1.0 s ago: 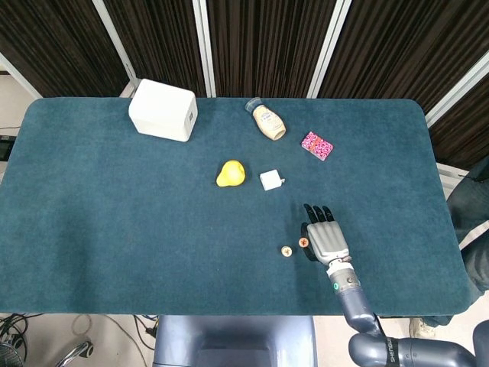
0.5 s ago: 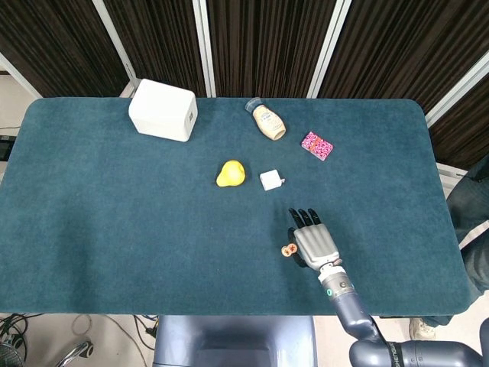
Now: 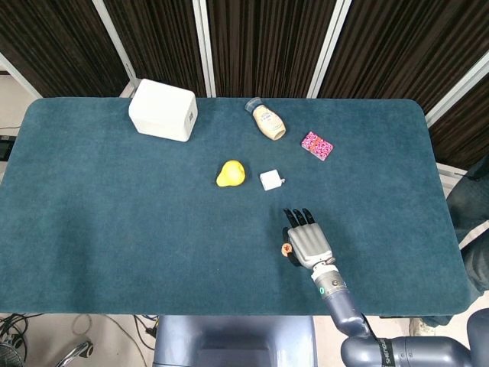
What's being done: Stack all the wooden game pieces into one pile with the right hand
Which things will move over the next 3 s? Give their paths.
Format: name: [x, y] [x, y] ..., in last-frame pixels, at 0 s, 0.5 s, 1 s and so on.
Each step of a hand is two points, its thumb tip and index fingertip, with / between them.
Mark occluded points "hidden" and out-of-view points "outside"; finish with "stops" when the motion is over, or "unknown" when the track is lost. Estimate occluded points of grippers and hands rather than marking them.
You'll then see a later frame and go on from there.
right robot hand: [289, 255]/[286, 241] [289, 256]/[286, 242] [291, 256]/[288, 243] [291, 257]/[287, 244] [291, 257]/[288, 243] [302, 250]/[298, 228] [319, 239]/[312, 206]

